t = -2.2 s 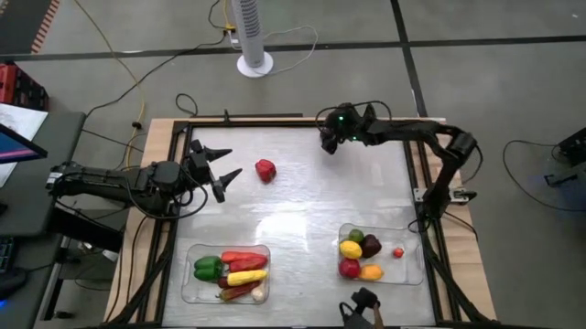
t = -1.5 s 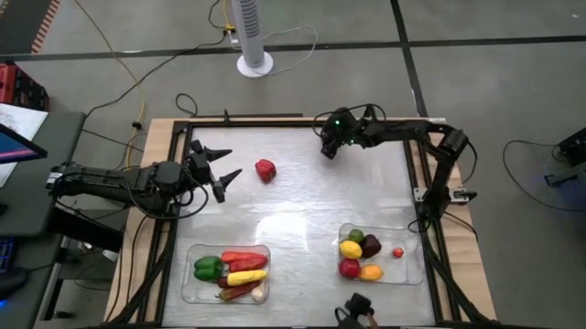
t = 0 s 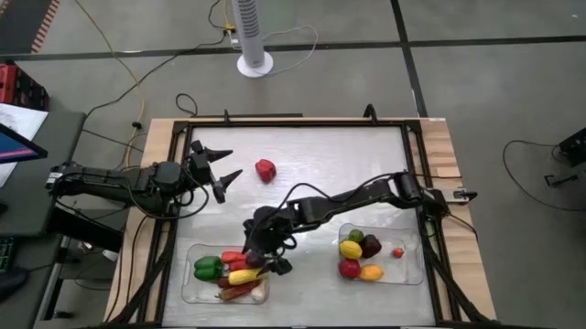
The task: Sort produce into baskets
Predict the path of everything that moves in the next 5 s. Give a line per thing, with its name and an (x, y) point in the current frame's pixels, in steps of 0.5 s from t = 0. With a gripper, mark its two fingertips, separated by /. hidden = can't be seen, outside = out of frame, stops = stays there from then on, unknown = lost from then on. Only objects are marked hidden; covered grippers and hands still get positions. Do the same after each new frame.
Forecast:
robot's right gripper: (256, 276)/(242, 254) (252, 207)/(250, 186) (260, 168)/(268, 153) (262, 174)/(269, 159) (263, 179)/(269, 164) (264, 177)/(267, 167) (266, 181)/(267, 174) (277, 181)/(278, 178) (278, 189)/(278, 184) (271, 183)/(273, 173) (268, 182)/(269, 175)

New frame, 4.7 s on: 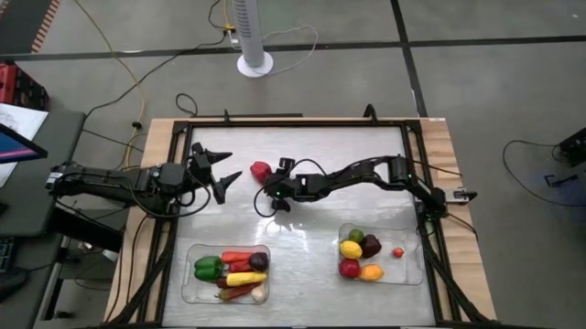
red bell pepper: (261, 173) (262, 173) (263, 173) (263, 173) (263, 173) (263, 172) (263, 171) (263, 170) (263, 169) (279, 182) (319, 216)
robot's right gripper: (270, 181)/(272, 173) (268, 181)/(269, 175) (267, 186)/(268, 180) (264, 189)/(264, 183) (263, 187)/(263, 181) (264, 183)/(264, 177) (264, 181)/(265, 176) (266, 174)/(266, 174) (262, 177)/(262, 176) (275, 178)/(275, 178) (317, 219)/(317, 218)

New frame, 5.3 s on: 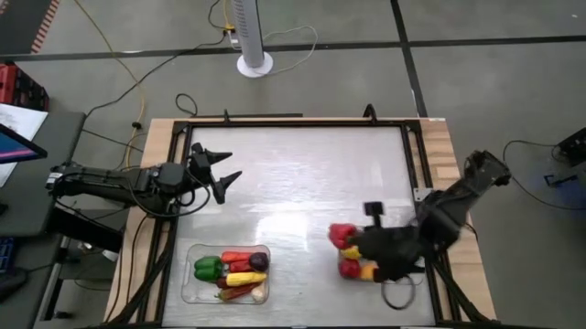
red bell pepper: (342, 236) (386, 255) (395, 266) stops
robot's left gripper: (232, 154)/(242, 171) (232, 149)/(242, 167) (232, 147)/(241, 165) (232, 149)/(240, 168) (227, 158)/(233, 177) (215, 157)/(223, 174) (217, 163)/(224, 178) (229, 178)/(231, 197) (225, 171)/(231, 187) stops
robot's right gripper: (351, 241)/(351, 240) (377, 249)/(377, 241) (379, 226)/(383, 212) (376, 219)/(377, 207) (378, 220)/(374, 207) (374, 205)/(371, 194) (369, 201)/(367, 191) (365, 188)/(366, 179) (366, 181)/(367, 172) stops

